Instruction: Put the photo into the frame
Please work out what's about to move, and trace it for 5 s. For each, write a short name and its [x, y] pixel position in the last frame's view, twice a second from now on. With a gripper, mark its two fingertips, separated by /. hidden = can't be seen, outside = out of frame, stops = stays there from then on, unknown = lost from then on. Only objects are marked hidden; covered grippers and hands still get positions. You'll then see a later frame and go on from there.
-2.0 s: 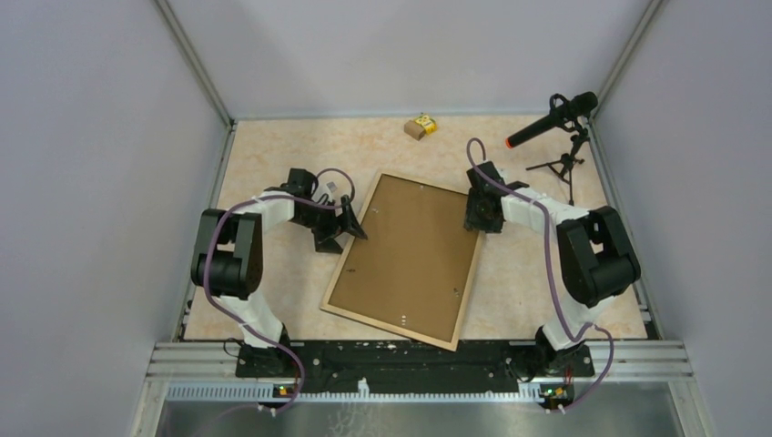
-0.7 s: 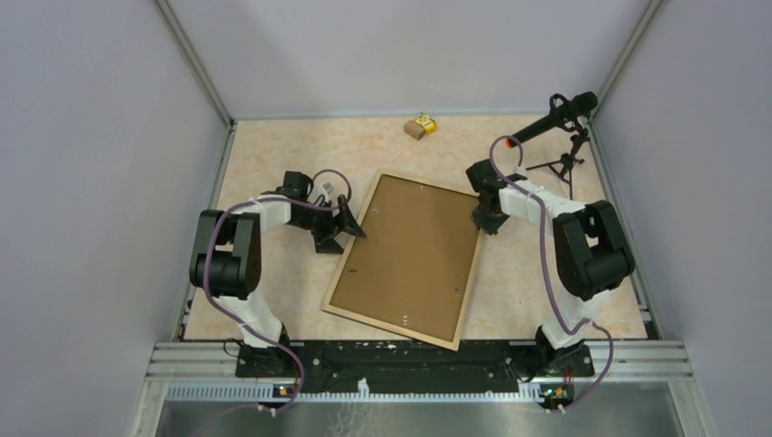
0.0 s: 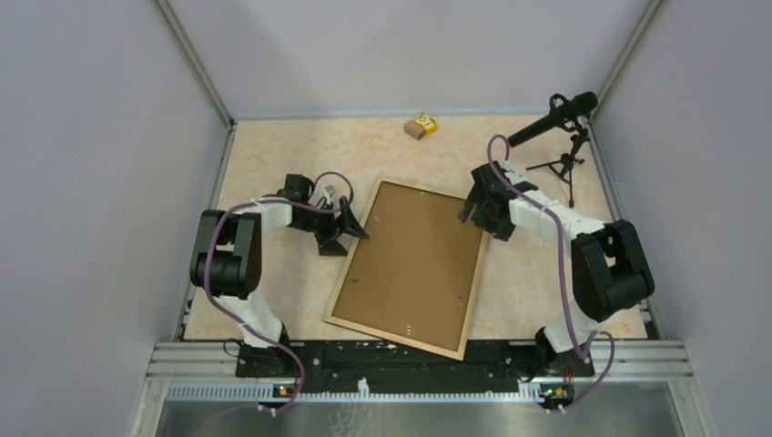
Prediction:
robot's right gripper: [466, 221]/[493, 235] [454, 227]/[486, 236] [449, 206]/[482, 209] [462, 265]/[492, 266] [471, 270]/[488, 270] [475, 270]/[488, 270] [472, 269]/[490, 270] [476, 272]/[497, 273] [479, 272]/[490, 273] [483, 271]/[489, 272] [460, 260]/[486, 264]

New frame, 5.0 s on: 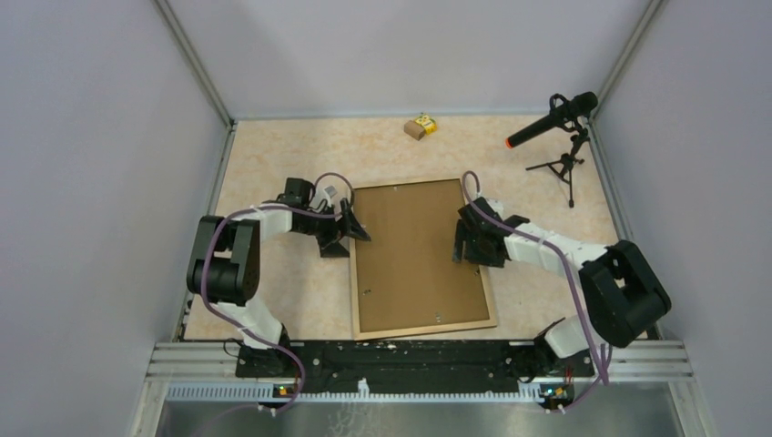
wooden picture frame: [416, 255] [415, 244] [404, 239] [399, 237] [399, 237] [395, 237] [394, 253] stops
robot's left gripper: [351, 254]/[370, 239] [358, 269]/[381, 258] [376, 305]/[403, 301] [372, 235]/[402, 237] [351, 197]/[382, 194] [338, 195]/[370, 195] [297, 222]/[327, 211] [311, 242]/[336, 230] stops
robot's right gripper: [459, 259]/[485, 262] [449, 240]/[479, 239] [421, 200]/[453, 196] [465, 247]/[496, 256] [467, 254]/[488, 264] [478, 250]/[479, 251] [478, 242]/[479, 242] [475, 240]/[508, 241] [471, 246]/[499, 252] [463, 251]/[484, 260] [467, 252]/[482, 258]

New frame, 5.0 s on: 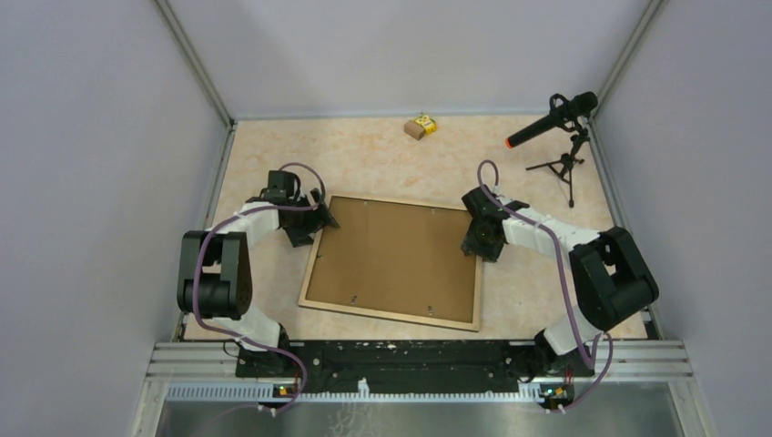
wooden picture frame: [397, 257] [397, 257] [397, 257] [399, 257] [399, 244] [399, 241] [399, 240] [399, 241] [392, 245] [390, 250] [400, 249]
robot's left gripper: [316, 241]/[339, 226] [316, 241]/[338, 226] [316, 241]/[338, 226] [319, 240]/[341, 224] [319, 242]/[342, 226] [304, 249]/[331, 234] [328, 206]/[359, 201] [320, 205]/[351, 200] [329, 204]/[359, 200] [347, 189]/[374, 187] [351, 194]/[377, 193]
robot's right gripper: [469, 253]/[482, 258] [476, 254]/[482, 257] [473, 253]/[483, 254] [462, 244]/[488, 248] [449, 218]/[479, 219] [449, 217]/[484, 216] [456, 268]/[489, 278] [457, 273]/[474, 292] [477, 264]/[477, 264] [474, 228]/[475, 229] [468, 205]/[474, 205]

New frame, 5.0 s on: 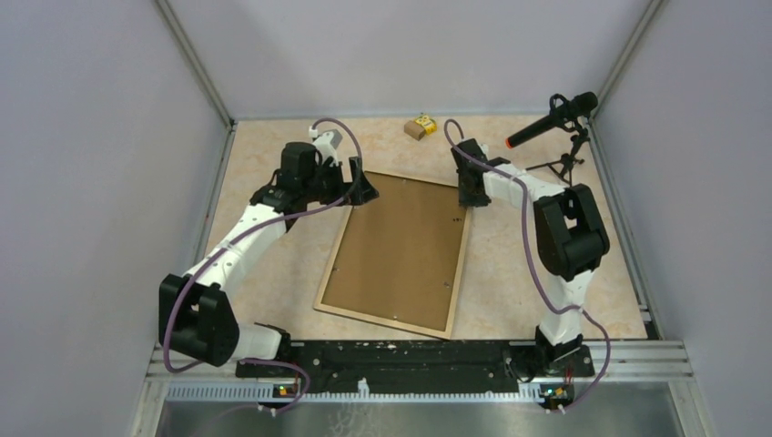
robot's right gripper: [467, 205]/[475, 204] [458, 211]/[480, 220] [452, 221]/[469, 234] [457, 223]/[469, 233] [465, 226]/[470, 229] [465, 223]/[477, 226] [464, 222]/[478, 225] [463, 222]/[478, 225] [459, 220]/[477, 223] stops

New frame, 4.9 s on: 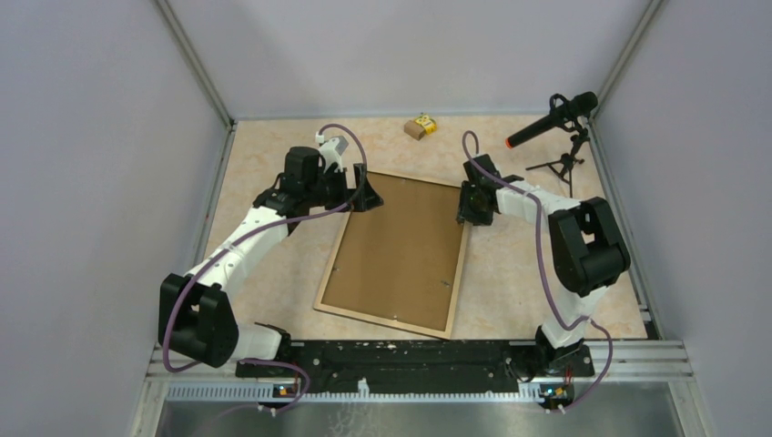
robot's right gripper: [461, 221]/[473, 223] [463, 221]/[470, 222] [464, 221]/[470, 221] [462, 214]/[468, 212] [462, 219]/[473, 216] [459, 217]/[476, 213] [461, 218]/[473, 215] [464, 215]/[470, 213] [463, 214]/[466, 212] [454, 204]/[475, 205] [456, 238]/[479, 240]

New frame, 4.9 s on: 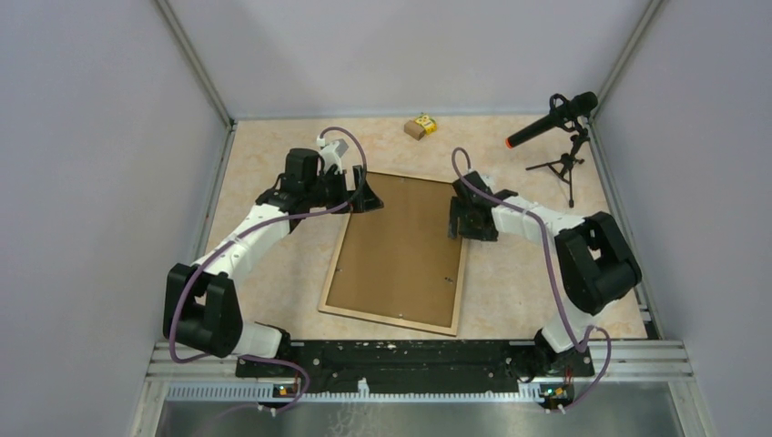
robot's right gripper: [455, 235]/[480, 237] [457, 239]/[467, 239] [450, 216]/[459, 213] [452, 238]/[475, 234] [447, 263]/[473, 256] [450, 265]/[471, 259] [449, 255]/[462, 251] stops

